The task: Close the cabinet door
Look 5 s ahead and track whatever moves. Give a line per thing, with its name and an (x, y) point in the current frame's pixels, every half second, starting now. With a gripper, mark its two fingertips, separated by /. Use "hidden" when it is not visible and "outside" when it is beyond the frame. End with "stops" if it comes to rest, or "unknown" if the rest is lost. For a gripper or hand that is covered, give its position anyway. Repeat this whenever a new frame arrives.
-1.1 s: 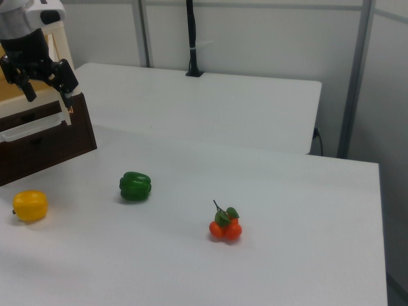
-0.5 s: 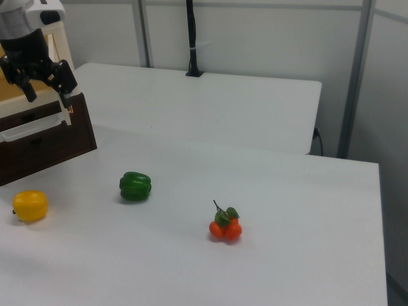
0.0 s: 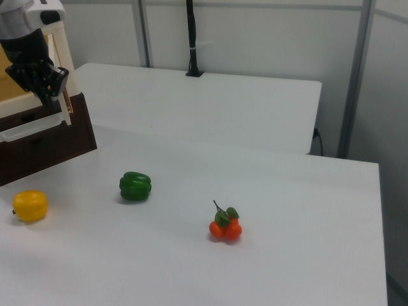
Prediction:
cream cabinet door: (59, 76) (59, 76) (59, 76) (50, 76) (39, 76) (29, 76) (24, 74) (19, 72) stops
gripper: (58, 108)/(51, 107) (61, 87)/(61, 87) (83, 72)/(82, 72) (74, 77)/(73, 77) (54, 78)/(54, 78) (30, 81)/(30, 81) (9, 82)/(9, 82) outside outside outside (2, 102)/outside

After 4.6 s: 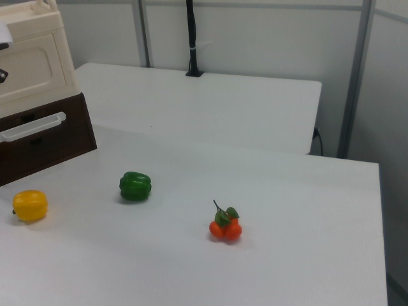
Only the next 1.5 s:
gripper: outside (15, 109)/outside (33, 121)/(0, 114) (50, 123)/(20, 114)

